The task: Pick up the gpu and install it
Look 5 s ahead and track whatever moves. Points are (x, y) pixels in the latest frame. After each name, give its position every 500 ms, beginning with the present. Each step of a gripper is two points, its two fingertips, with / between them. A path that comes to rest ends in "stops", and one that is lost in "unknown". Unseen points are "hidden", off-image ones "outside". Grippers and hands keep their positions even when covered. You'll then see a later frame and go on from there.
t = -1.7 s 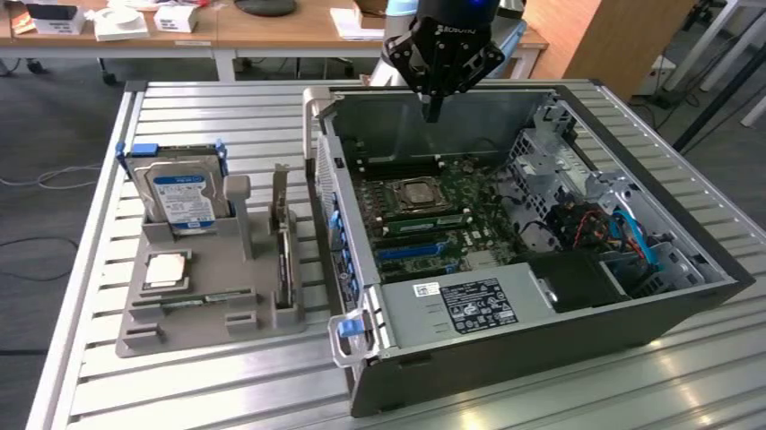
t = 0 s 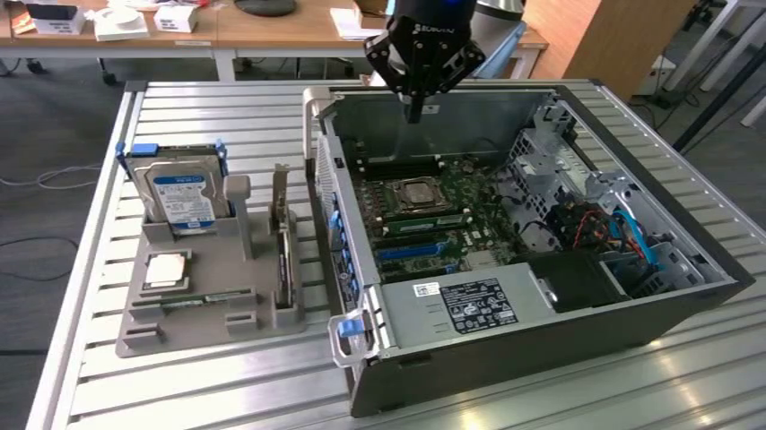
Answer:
black two-finger robot gripper: (410, 122)/(416, 122) (401, 122)/(407, 122) (392, 123)/(398, 123) (382, 123)/(388, 123) (372, 124)/(378, 124) (362, 124)/(368, 124) (352, 124)/(358, 124) (341, 125)/(347, 125) (330, 126)/(336, 126) (319, 126)/(325, 126) (308, 127)/(314, 127)

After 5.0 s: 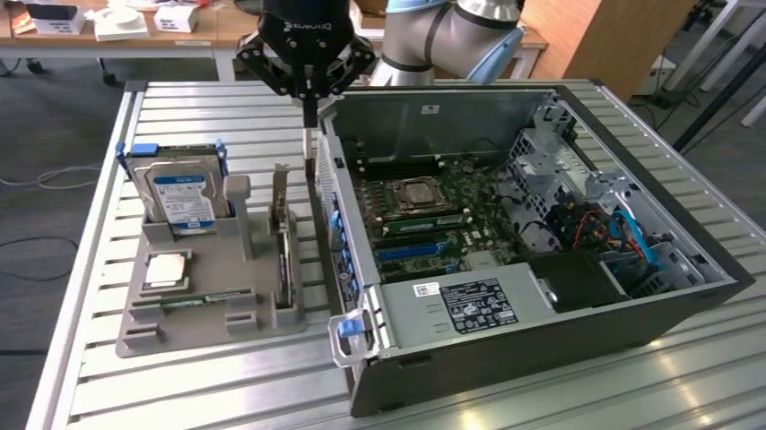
black two-finger robot gripper: (308, 127)/(314, 127) (302, 127)/(309, 127) (300, 128)/(307, 128) (297, 131)/(305, 131) (294, 137)/(301, 137) (293, 144)/(300, 144) (293, 150)/(300, 150) (291, 155)/(298, 155) (289, 160)/(296, 160) (287, 165)/(294, 165) (286, 168)/(293, 168)

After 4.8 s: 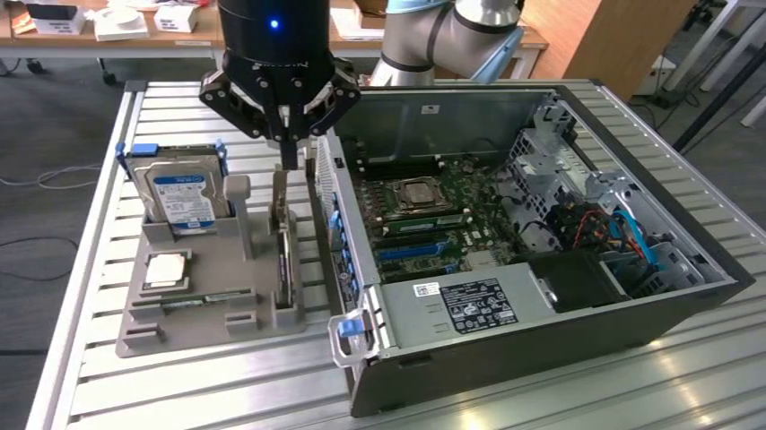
black two-finger robot gripper: (286, 168)/(293, 168) (286, 168)/(293, 168) (284, 169)/(295, 168) (280, 170)/(299, 168) (277, 173)/(302, 171) (274, 176)/(305, 174) (271, 179)/(308, 177) (268, 183)/(310, 180) (269, 189)/(311, 186) (269, 195)/(311, 192) (269, 199)/(311, 197)

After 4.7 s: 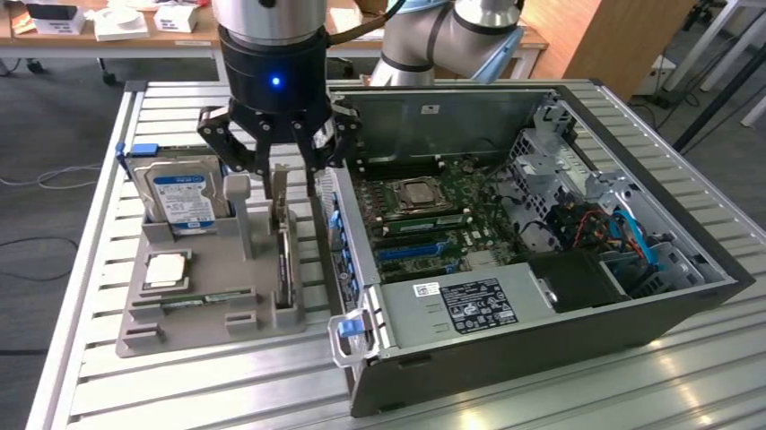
black two-finger robot gripper: (269, 197)/(311, 195) (269, 201)/(310, 198) (269, 204)/(310, 202) (268, 208)/(309, 205) (266, 210)/(307, 207) (262, 211)/(304, 209) (263, 215)/(303, 212) (264, 219)/(303, 217) (264, 225)/(302, 222) (264, 230)/(302, 227) (264, 236)/(302, 232)

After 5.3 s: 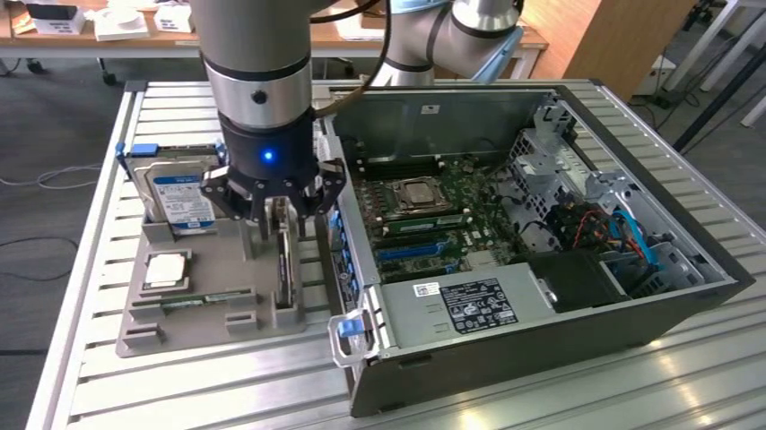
black two-finger robot gripper: (264, 239)/(302, 235) (265, 243)/(302, 240) (265, 247)/(302, 244) (266, 250)/(303, 248) (266, 254)/(303, 251) (267, 257)/(303, 253) stops

